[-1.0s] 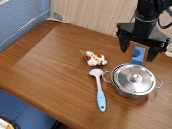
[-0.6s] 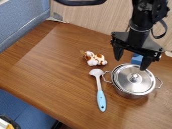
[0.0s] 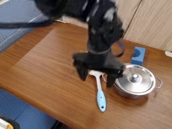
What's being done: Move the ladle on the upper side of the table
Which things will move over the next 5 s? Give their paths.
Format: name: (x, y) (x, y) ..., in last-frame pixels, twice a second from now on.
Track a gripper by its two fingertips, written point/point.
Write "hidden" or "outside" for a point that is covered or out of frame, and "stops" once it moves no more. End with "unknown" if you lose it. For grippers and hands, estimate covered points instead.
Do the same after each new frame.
white ladle with blue handle: (99, 89) (99, 89) (99, 89) (100, 89) (91, 93) (74, 82) (78, 61) (89, 47) (97, 42) (101, 47) (101, 48)
black robot gripper: (83, 81)/(109, 87) (85, 97)/(109, 103) (92, 99)/(111, 104) (96, 99)/(108, 102) (85, 101)/(95, 105) (68, 91)/(79, 93) (74, 71)/(85, 71) (89, 56)/(98, 54) (99, 49)/(107, 46) (103, 54)/(112, 51) (102, 55)/(115, 52)

